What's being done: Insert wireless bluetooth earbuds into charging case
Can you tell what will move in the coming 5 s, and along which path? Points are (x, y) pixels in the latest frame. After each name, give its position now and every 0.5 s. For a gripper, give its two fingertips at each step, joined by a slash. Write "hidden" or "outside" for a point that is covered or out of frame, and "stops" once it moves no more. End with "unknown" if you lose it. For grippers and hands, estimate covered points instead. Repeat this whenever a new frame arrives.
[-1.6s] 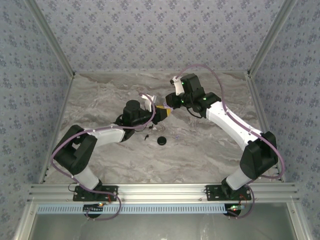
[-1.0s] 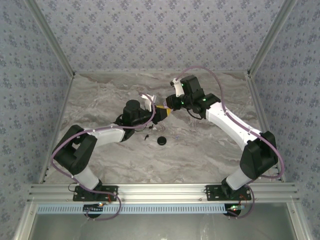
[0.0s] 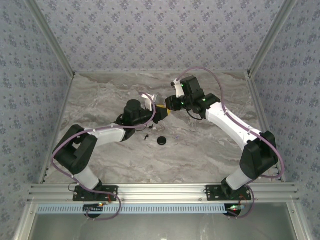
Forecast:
purple charging case: (169, 106) (169, 106) (169, 106) (170, 106) (170, 105) (169, 105) (166, 105) (163, 106) (160, 107) stops
purple earbud: hidden hidden hidden hidden hidden (166, 103) (164, 103) (161, 104) (158, 104) stops
robot's left gripper: (169, 107)/(170, 108) (169, 108)/(171, 108) (169, 108)/(171, 109) (169, 107)/(171, 108) (169, 107)/(171, 108) (168, 106)/(170, 108) (165, 107)/(167, 109) (160, 108)/(162, 110) stops
robot's right gripper: (166, 103)/(171, 102) (167, 104)/(172, 103) (167, 105)/(171, 104) (168, 104)/(171, 103) (168, 103)/(174, 102) (171, 102)/(178, 101) (189, 108)/(196, 108) (180, 133)/(184, 133) (177, 140)/(178, 140) (175, 140)/(176, 140) (170, 131)/(171, 131)

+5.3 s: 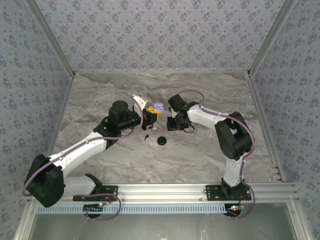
purple earbud: (174, 134) (174, 134) (174, 134) (175, 132) hidden hidden hidden (182, 131) (179, 131) hidden hidden
robot's right gripper: (169, 130)/(173, 129) (169, 129)/(175, 128) (170, 131)/(175, 131) (172, 131)/(174, 131) (179, 131)/(182, 130) (178, 131)/(183, 130) (179, 130)/(184, 130) (178, 131)/(182, 131) (176, 132)/(179, 132) (178, 130)/(180, 130) (181, 120)/(183, 119)

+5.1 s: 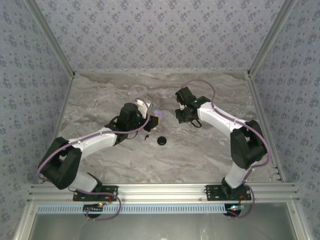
purple charging case: (158, 114) (162, 118) (166, 117) (168, 116) stops
purple earbud: (157, 112) (161, 115) (165, 114) (167, 113) hidden hidden hidden hidden hidden hidden hidden
robot's left gripper: (157, 117)/(159, 117) (161, 120)/(163, 120) (166, 120)/(168, 121) (168, 117)/(170, 118) stops
robot's right gripper: (181, 119)/(183, 118) (177, 112)/(180, 112) (172, 108)/(174, 108) (169, 108)/(172, 107) (168, 108)/(170, 107) (167, 108)/(169, 108) stops

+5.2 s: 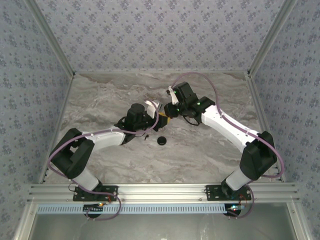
robot's right gripper: (166, 111)/(169, 110) (166, 112)/(169, 111) (166, 112)/(168, 112) (166, 113)/(168, 113) (168, 114)/(169, 113) (168, 114)/(170, 114) (167, 115)/(169, 115) (166, 117)/(168, 116) (165, 118)/(167, 117) (163, 117)/(168, 116) (164, 112)/(170, 111)

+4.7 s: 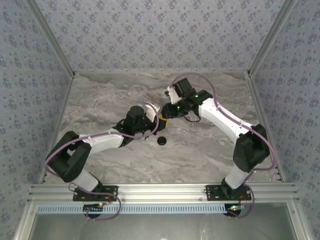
purple charging case: (167, 115) (167, 112) (167, 109) (167, 110) (167, 110) (167, 110) (168, 110) (171, 112) (171, 114) (169, 110) (165, 102)
robot's left gripper: (166, 118)/(168, 120) (167, 116)/(168, 117) (166, 112)/(167, 114) (166, 112)/(168, 113) (166, 113)/(168, 114) (166, 113)/(168, 115) (166, 112)/(168, 114) (170, 114)/(171, 116) (171, 115)/(172, 117) (169, 113)/(171, 115) (164, 101)/(166, 101)
robot's right gripper: (162, 116)/(168, 115) (169, 107)/(175, 106) (175, 109)/(177, 109) (172, 112)/(174, 111) (169, 113)/(171, 113) (166, 113)/(168, 113) (179, 105)/(182, 105) (175, 108)/(177, 108) (172, 109)/(174, 109) (175, 108)/(177, 108) (187, 108)/(190, 108)

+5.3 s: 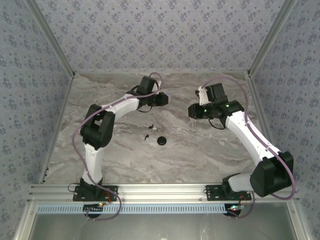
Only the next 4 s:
robot's left gripper: (166, 100)/(168, 100) (165, 100)/(167, 100) (162, 101)/(166, 100) (150, 97)/(159, 96) (132, 105)/(143, 104) (125, 117)/(135, 115) (124, 119)/(135, 117) stops
robot's right gripper: (189, 113)/(192, 113) (189, 115)/(192, 115) (188, 115)/(192, 115) (182, 120)/(188, 120) (165, 138)/(175, 134) (157, 139)/(169, 134) (155, 143)/(167, 138) (157, 143)/(166, 139) (160, 140)/(166, 136)

